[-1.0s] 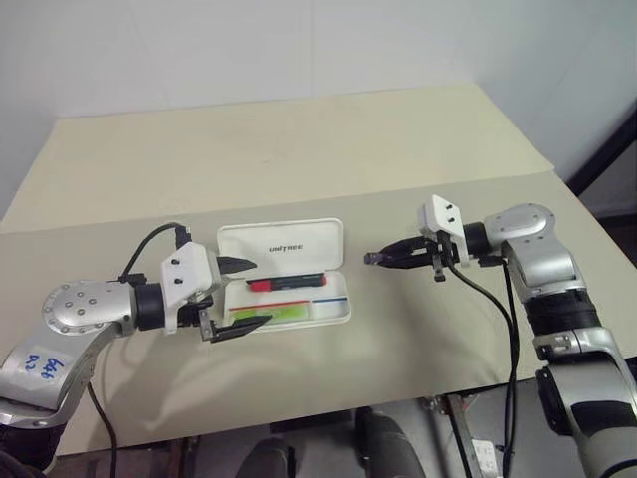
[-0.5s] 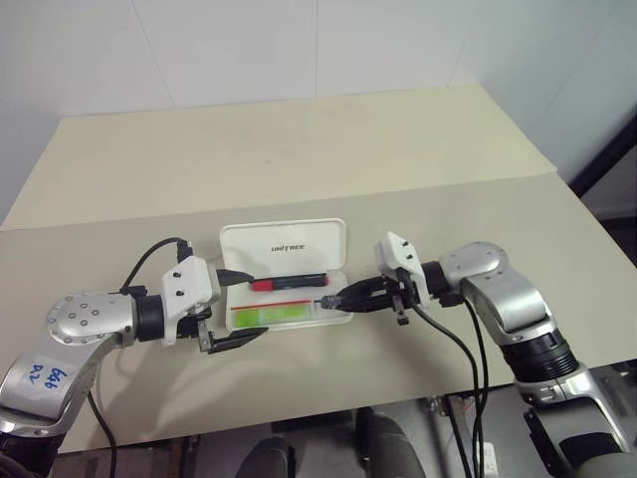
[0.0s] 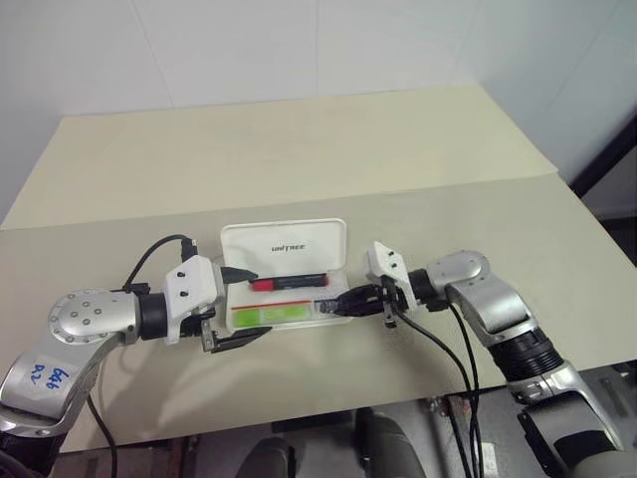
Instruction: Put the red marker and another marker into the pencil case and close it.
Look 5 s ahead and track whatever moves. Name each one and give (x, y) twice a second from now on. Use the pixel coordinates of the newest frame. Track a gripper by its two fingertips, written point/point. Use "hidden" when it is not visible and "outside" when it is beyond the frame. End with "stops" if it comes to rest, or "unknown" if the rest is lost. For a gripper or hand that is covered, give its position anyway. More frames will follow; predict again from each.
white pencil case: (286, 275) (286, 275) (286, 275) (286, 275) (289, 275) (289, 275) (289, 275) (292, 282) (294, 289) (296, 298) (298, 301)
left gripper: (258, 275)/(273, 328) (240, 266)/(257, 317) (218, 254)/(238, 304) (196, 243)/(219, 292) (153, 213)/(186, 253) (188, 226)/(196, 234) (214, 217)/(216, 220) (234, 229)/(236, 232) (254, 241)/(256, 244) (275, 258)/(277, 262) (290, 272)/(292, 276)
right gripper: (330, 302)/(328, 311) (340, 282)/(339, 303) (349, 259)/(350, 292) (358, 236)/(361, 281) (349, 221)/(355, 273) (354, 221)/(358, 274) stops

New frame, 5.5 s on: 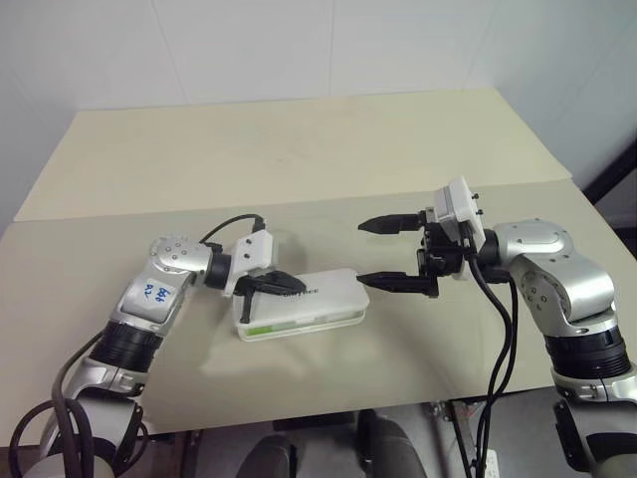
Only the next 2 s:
left gripper: (306, 286)/(307, 290) (310, 288)/(310, 293) (304, 289)/(304, 295) (277, 263)/(283, 289) (232, 247)/(247, 294)

